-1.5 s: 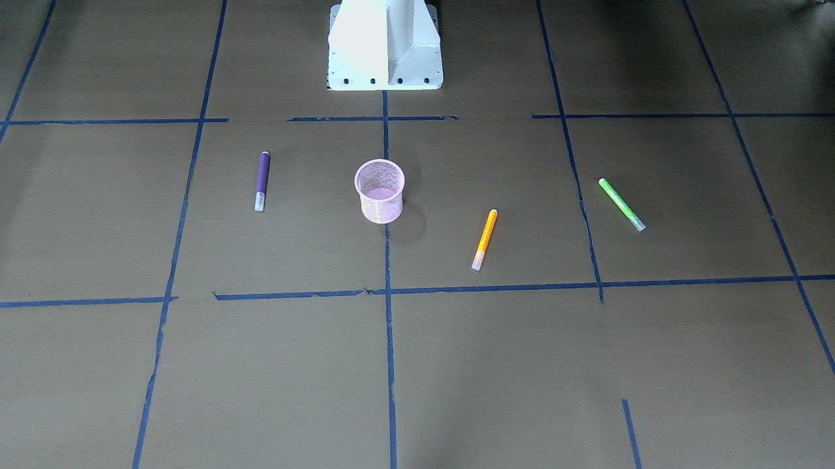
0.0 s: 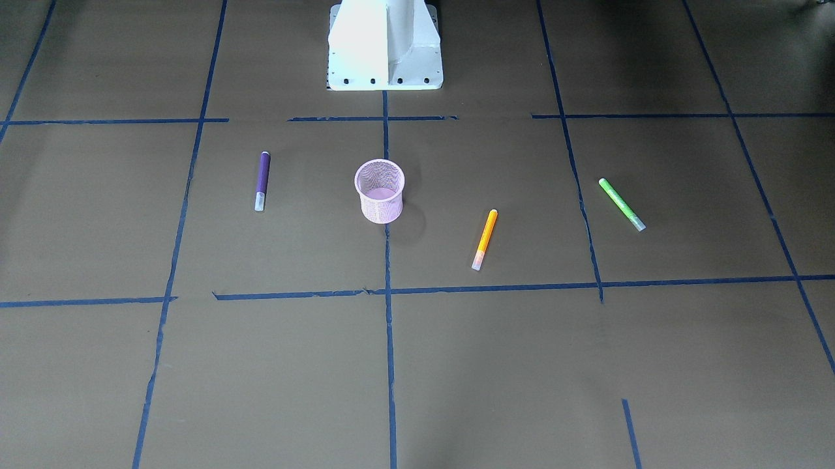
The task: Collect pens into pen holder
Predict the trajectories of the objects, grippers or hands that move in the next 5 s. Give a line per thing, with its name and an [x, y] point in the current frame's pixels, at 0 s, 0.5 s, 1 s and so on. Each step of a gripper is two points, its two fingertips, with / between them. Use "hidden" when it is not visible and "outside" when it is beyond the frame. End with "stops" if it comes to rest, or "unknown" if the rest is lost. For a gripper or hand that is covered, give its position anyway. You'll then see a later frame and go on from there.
robot's left gripper: outside outside outside outside/[802, 182] [754, 194]/[717, 199] [694, 203]/[657, 210] [657, 208]/[620, 217] [650, 210]/[616, 219] [652, 212]/[621, 221] [649, 215]/[621, 223] [645, 217]/[623, 224]

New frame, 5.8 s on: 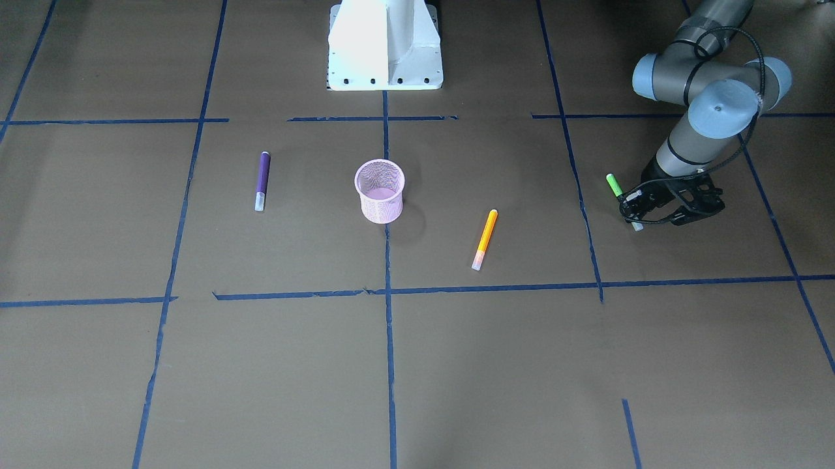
green pen: [624, 202] [614, 196] [586, 184] [519, 160] [452, 136] [413, 137] [392, 156] [386, 169] [381, 181] [377, 190] [379, 183]
robot's left gripper: [635, 218]/[628, 220] [627, 208]/[619, 209] [578, 212]/[569, 211] [518, 192]/[507, 187] [454, 153]/[444, 147] [408, 129]/[399, 123] [396, 155]/[386, 149] [389, 179]/[380, 174] [386, 196]/[378, 191] [389, 195]/[360, 178] [399, 186]/[353, 159]

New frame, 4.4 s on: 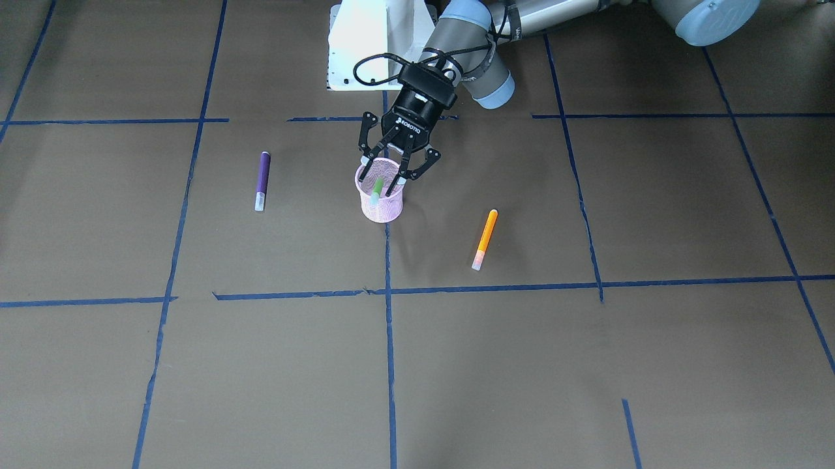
robot's left gripper: [386, 195]/[363, 183] [401, 191]/[354, 164] [400, 163]/[348, 130] [456, 194]/[400, 165] [511, 201]/[458, 181] [525, 198]/[475, 181] stops

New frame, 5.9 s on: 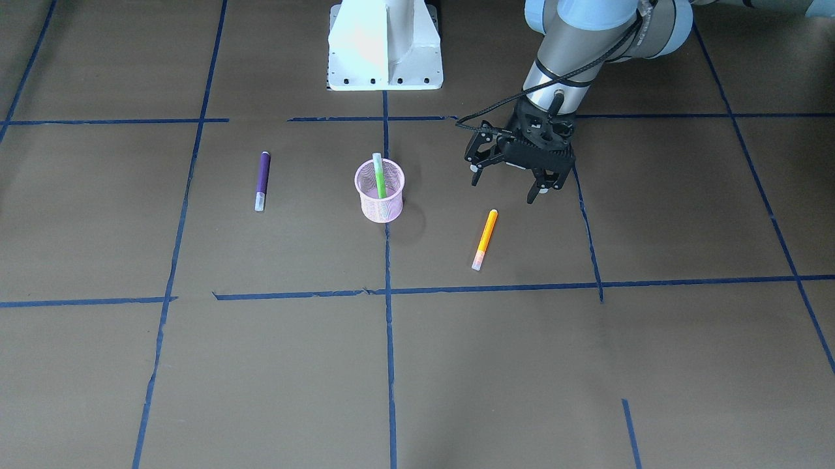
yellow pen: hidden hidden hidden [52, 242] [161, 222] [243, 207] [308, 195] [373, 184] [380, 187] stops
robot's left gripper: [527, 200]/[477, 183] [525, 208]/[477, 194] [520, 224]/[476, 207] [515, 238]/[472, 222] [512, 251]/[469, 237] stops
robot's right gripper: outside outside outside [55, 249]/[45, 256] [186, 223]/[177, 230] [299, 192]/[291, 199] [377, 163]/[368, 170] [387, 180]/[378, 185] [385, 188]/[376, 193] [398, 173]/[379, 186] [404, 151]/[361, 181]

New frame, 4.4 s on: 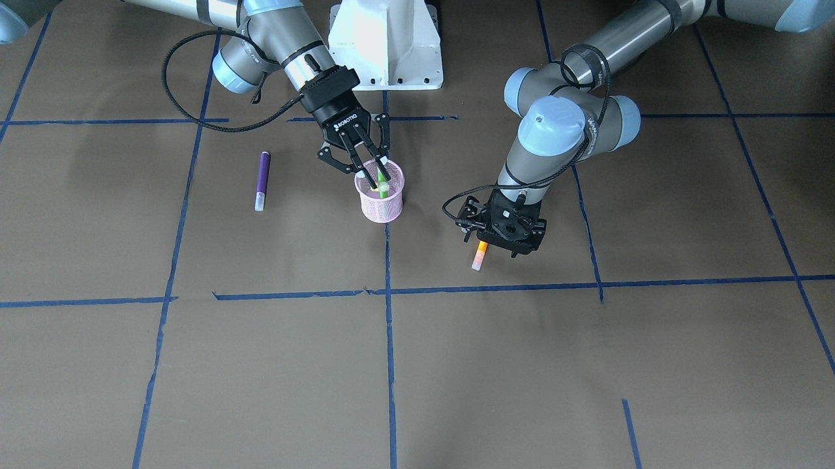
orange pen: [484, 240] [484, 240] [484, 240] [484, 240] [484, 240] [484, 240] [481, 237] [466, 227] [452, 216] [435, 202] [415, 191]
robot's left gripper: [511, 253]/[469, 239] [511, 253]/[468, 239] [508, 253]/[466, 239] [501, 258]/[459, 244] [495, 256]/[458, 243] [491, 256]/[462, 246] [482, 255]/[472, 251] [477, 252]/[469, 249] [455, 233]/[446, 228] [425, 206]/[417, 199] [392, 183]/[385, 174]
robot's right gripper: [394, 178]/[381, 186] [406, 153]/[364, 182] [378, 163]/[331, 193] [334, 182]/[283, 212] [327, 185]/[275, 214] [324, 185]/[272, 214] [324, 185]/[271, 215] [320, 185]/[267, 215] [288, 188]/[233, 213] [252, 196]/[197, 212] [231, 196]/[176, 206]

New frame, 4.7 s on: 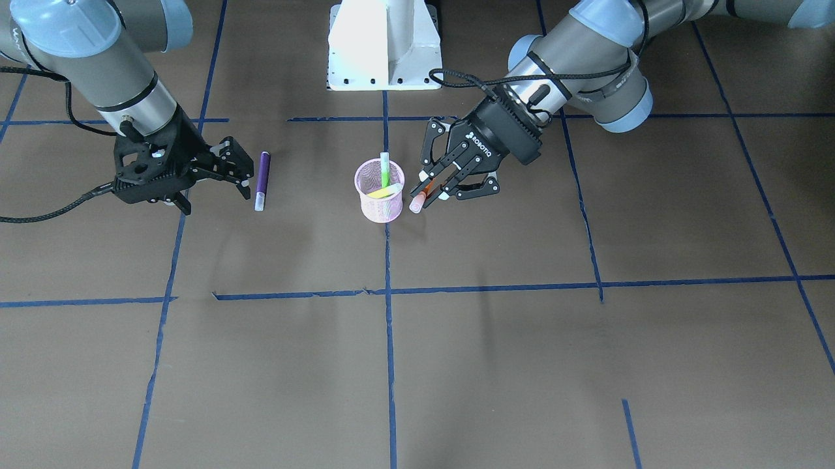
orange pen: [425, 194] [406, 189] [387, 184] [373, 181] [373, 185] [374, 188] stops
robot's left gripper: [409, 194]/[401, 186] [387, 182]/[381, 173] [375, 187]/[369, 178] [371, 187]/[364, 179] [370, 192]/[363, 185] [366, 189]/[359, 181] [377, 189]/[344, 149] [377, 175]/[337, 131] [442, 178]/[394, 140] [522, 182]/[470, 150] [543, 185]/[490, 156]
robot's right gripper: [238, 197]/[182, 210] [230, 195]/[175, 205] [231, 194]/[176, 204] [231, 194]/[176, 204] [231, 194]/[176, 204] [231, 194]/[176, 204] [231, 194]/[176, 204] [242, 194]/[188, 202] [268, 196]/[218, 198] [286, 204]/[240, 205] [284, 207]/[239, 208]

